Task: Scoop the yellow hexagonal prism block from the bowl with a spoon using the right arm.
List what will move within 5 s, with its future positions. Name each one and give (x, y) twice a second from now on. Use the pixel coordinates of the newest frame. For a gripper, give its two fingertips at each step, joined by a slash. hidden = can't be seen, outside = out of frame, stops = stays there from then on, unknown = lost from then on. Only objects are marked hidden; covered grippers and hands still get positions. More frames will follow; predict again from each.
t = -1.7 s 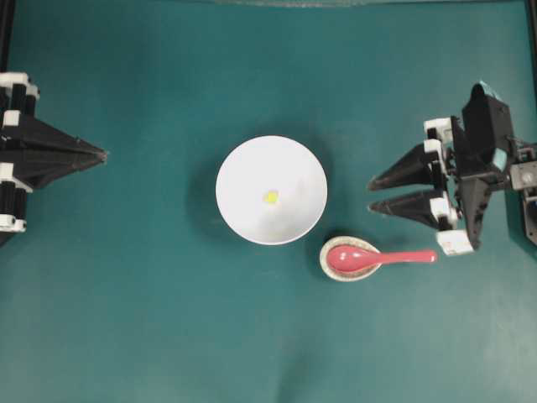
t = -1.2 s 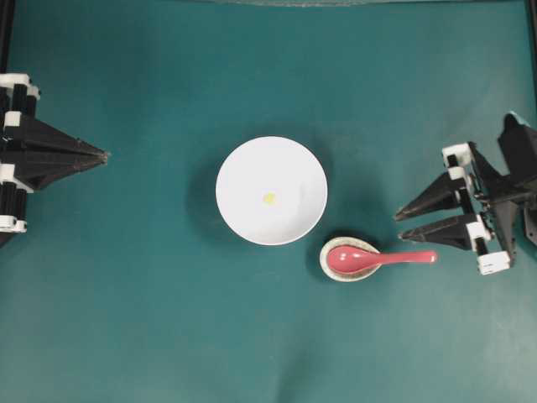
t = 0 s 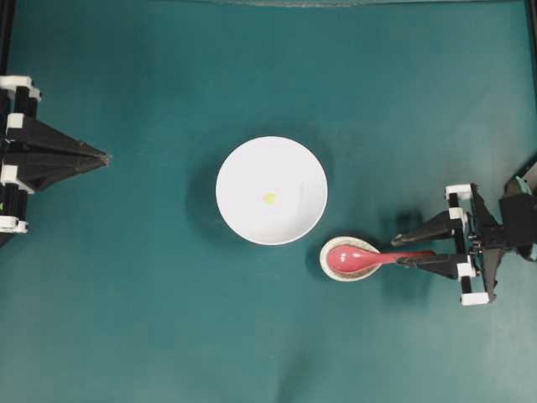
red spoon: (373, 259) (373, 259) (373, 259) (372, 258) (371, 257) (358, 227) (344, 194) (321, 167) (312, 175) (305, 184) (289, 193)
yellow hexagonal block: (270, 197) (270, 197) (270, 197) (270, 197) (270, 197) (270, 197) (270, 197) (270, 197) (270, 197) (267, 197) (257, 197)
robot's right gripper: (405, 271)/(400, 232) (405, 275)/(400, 236) (401, 278)/(396, 240) (398, 275)/(394, 238) (397, 270)/(395, 242) (389, 256)/(388, 227) (371, 203)/(373, 175) (343, 170)/(347, 142) (331, 178)/(334, 151) (323, 189)/(326, 163) (307, 193)/(310, 167)

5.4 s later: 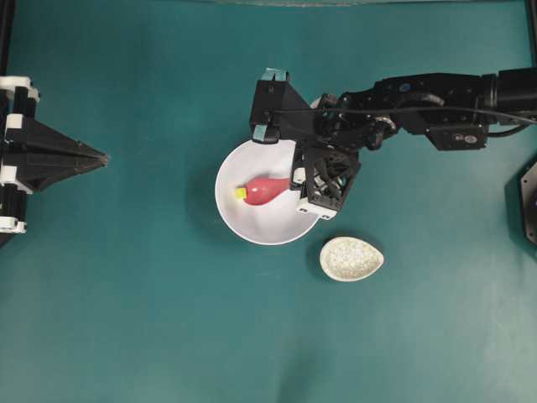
red spoon: (274, 187) (262, 181) (259, 169) (295, 164) (343, 191) (364, 234) (365, 253) (365, 256) stops
yellow hexagonal block: (241, 193) (233, 196) (259, 197) (276, 194) stops
robot's right gripper: (292, 191)/(296, 165) (279, 185)/(284, 160) (277, 176)/(281, 149) (315, 170)/(321, 142) (390, 199)/(392, 171) (398, 247)/(398, 220) (395, 268)/(396, 243) (396, 267)/(398, 242) (398, 275)/(399, 236) (400, 275)/(391, 230) (393, 263)/(388, 219)

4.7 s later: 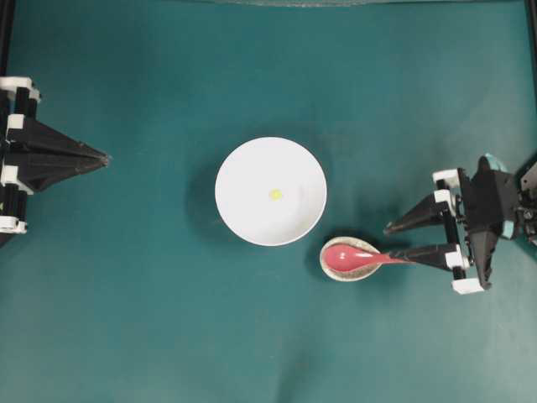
red spoon: (368, 258) (368, 258) (368, 258) (368, 258) (368, 258) (368, 258) (371, 259) (368, 233) (350, 215) (331, 197) (318, 187)
robot's right gripper: (398, 268)/(390, 223) (391, 270)/(388, 226) (394, 281)/(391, 237) (396, 280)/(393, 237) (394, 280)/(392, 237) (393, 272)/(392, 244) (399, 273)/(397, 244) (399, 251)/(398, 222) (375, 199)/(376, 171) (350, 191)/(351, 164) (340, 183)/(341, 157)

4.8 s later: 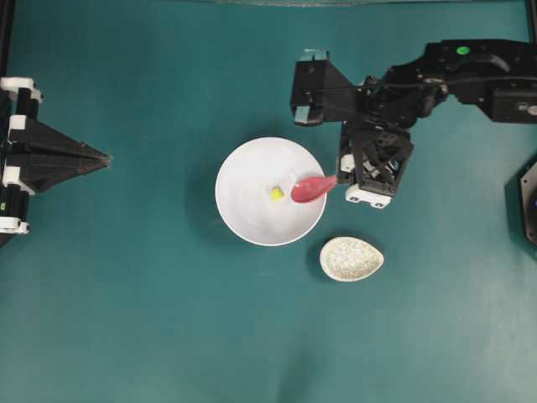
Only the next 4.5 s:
red spoon: (320, 186) (314, 187) (306, 187) (285, 189) (267, 184) (259, 181) (259, 180) (266, 175) (279, 160) (286, 152)
yellow hexagonal block: (276, 194) (276, 194) (272, 193) (255, 189) (238, 183) (229, 180) (232, 179) (244, 175) (258, 160) (265, 151)
robot's right gripper: (343, 188)/(345, 162) (332, 182)/(334, 155) (328, 191)/(330, 165) (307, 196)/(309, 170) (286, 187)/(288, 160) (278, 184)/(281, 157) (282, 189)/(285, 162) (289, 189)/(293, 161) (305, 178)/(308, 148) (337, 168)/(339, 134)

